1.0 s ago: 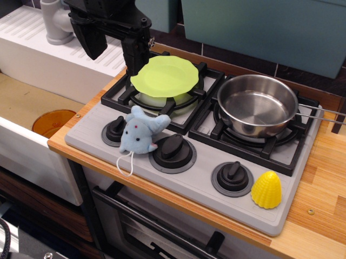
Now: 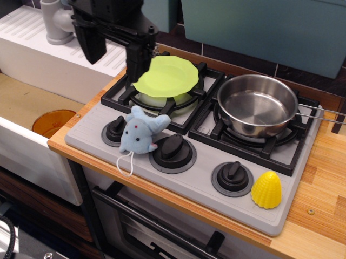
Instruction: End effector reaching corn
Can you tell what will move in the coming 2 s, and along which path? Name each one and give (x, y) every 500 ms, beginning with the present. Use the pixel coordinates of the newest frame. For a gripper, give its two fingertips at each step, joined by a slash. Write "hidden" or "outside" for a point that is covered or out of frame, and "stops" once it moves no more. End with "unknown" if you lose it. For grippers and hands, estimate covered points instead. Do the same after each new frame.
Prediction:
black robot gripper: (94, 63)/(135, 81) (134, 91)/(186, 108) (163, 117)/(220, 133) (203, 158)/(262, 168) (232, 185)/(290, 194)

